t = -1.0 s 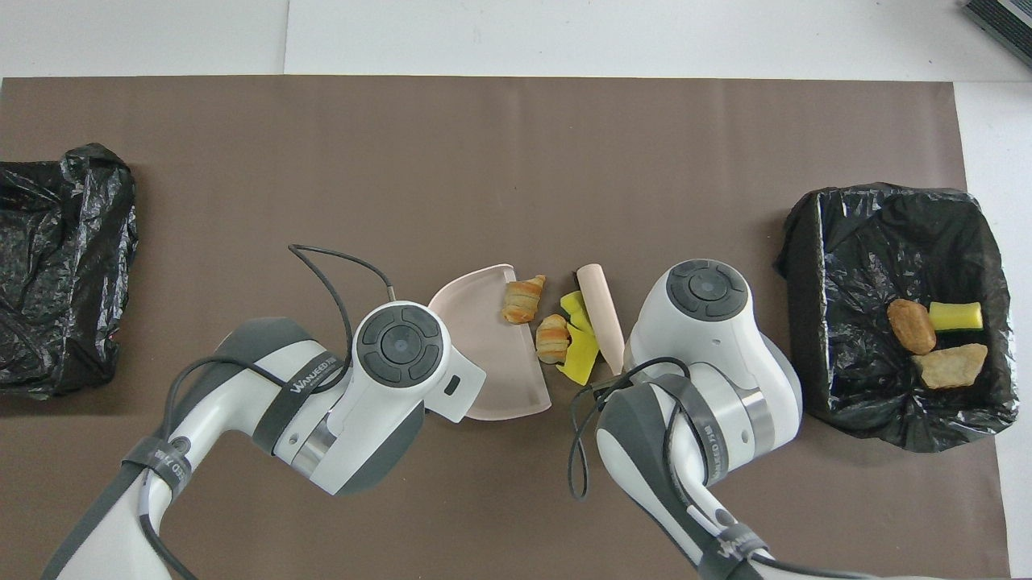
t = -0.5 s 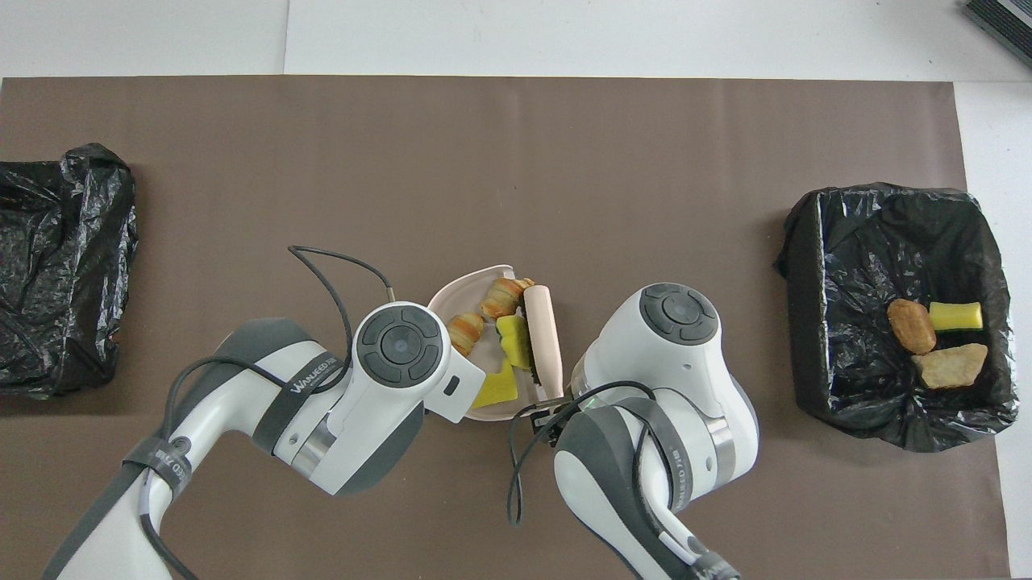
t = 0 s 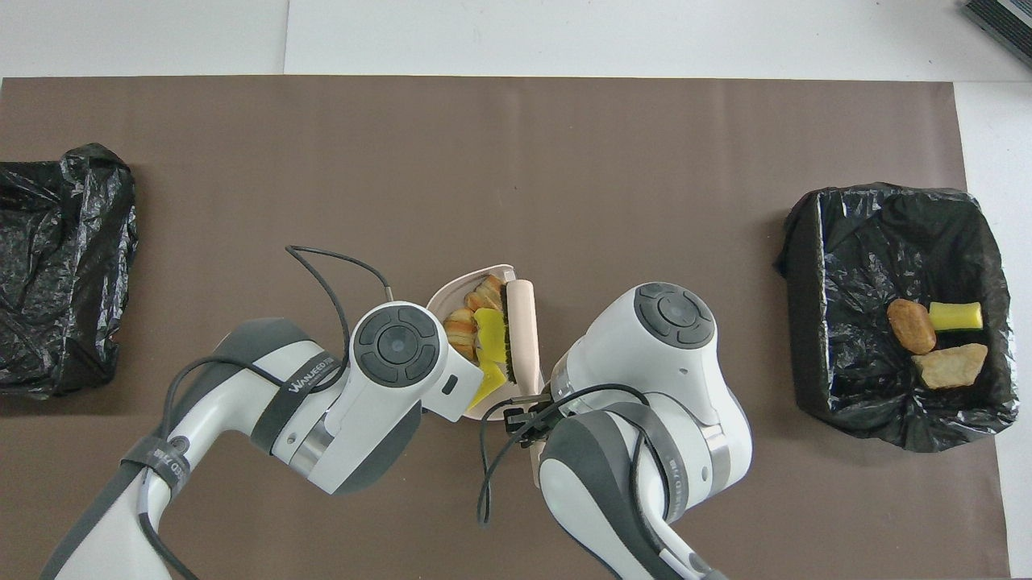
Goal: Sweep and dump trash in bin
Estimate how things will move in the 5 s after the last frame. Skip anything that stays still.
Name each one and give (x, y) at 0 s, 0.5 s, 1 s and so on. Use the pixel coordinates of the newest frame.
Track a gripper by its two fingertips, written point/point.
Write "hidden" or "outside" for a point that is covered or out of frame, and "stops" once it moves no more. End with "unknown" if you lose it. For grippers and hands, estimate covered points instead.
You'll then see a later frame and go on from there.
beige dustpan: (474, 346) (465, 340) (301, 313) (175, 303) (64, 299) (7, 295) hidden hidden hidden (144, 206) (256, 210)
beige hand brush: (529, 379) (611, 340) (576, 403) (561, 426) (555, 435) stops
small croissant: (485, 295) (488, 289) (346, 258) (208, 246) (74, 242) (6, 243) (4, 237) (16, 224) (16, 224) hidden hidden
small croissant: (460, 330) (452, 324) (298, 294) hidden hidden hidden hidden hidden hidden hidden hidden
yellow sponge piece: (490, 333) (492, 332) (343, 309) (203, 301) (70, 299) (2, 295) hidden (16, 275) stops
yellow sponge piece: (482, 380) (470, 373) (307, 353) hidden hidden hidden hidden (7, 330) stops
robot's left gripper: (407, 371)/(404, 350) (374, 347)/(371, 326) (225, 323)/(225, 299) (47, 322)/(46, 297) outside outside outside outside outside outside (237, 260)/(223, 242)
robot's right gripper: (595, 421)/(577, 424) (677, 377)/(659, 380) (609, 453)/(591, 455) (565, 505)/(546, 506) (569, 511)/(550, 512) (554, 486)/(536, 486) (564, 484)/(527, 484) (588, 443)/(526, 444) (684, 338)/(618, 334) (784, 301)/(706, 297) (921, 299)/(833, 296)

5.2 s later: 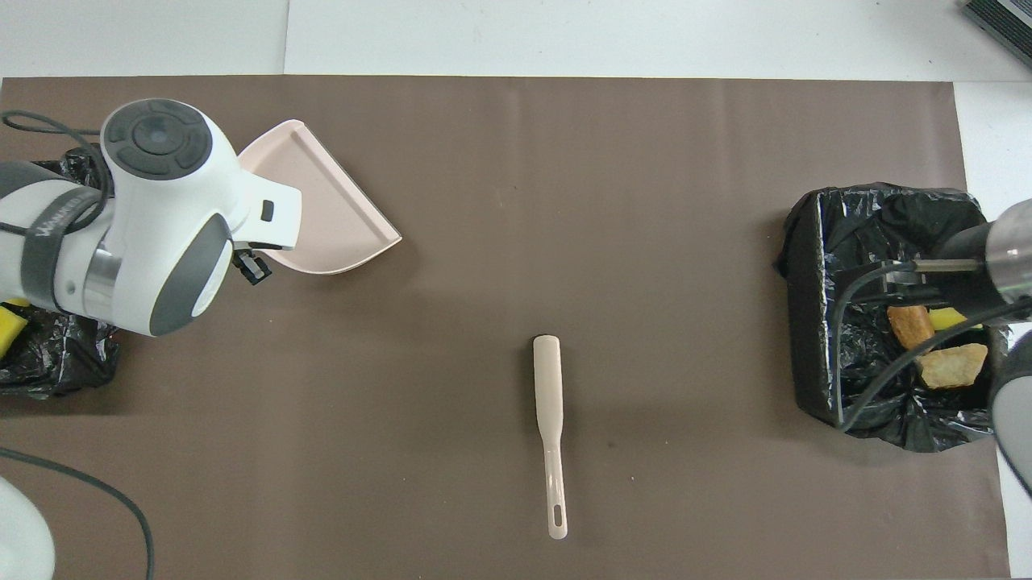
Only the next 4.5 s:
beige dustpan: (305, 211) (428, 223) (500, 216) (521, 211) (541, 222) stops
robot's left gripper: (288, 269)/(271, 254) (423, 295)/(402, 288) (510, 263)/(489, 262) (529, 263)/(509, 261) (551, 268)/(521, 267) (498, 248)/(433, 251) (332, 313)/(252, 310) (159, 334)/(58, 322) (103, 301)/outside (95, 309)/outside
robot's right gripper: (985, 295)/(893, 293) outside/(943, 298) outside/(942, 306) outside/(955, 316) outside/(950, 313) (1028, 313)/(934, 310) (1030, 313)/(936, 310) outside/(941, 302) stops

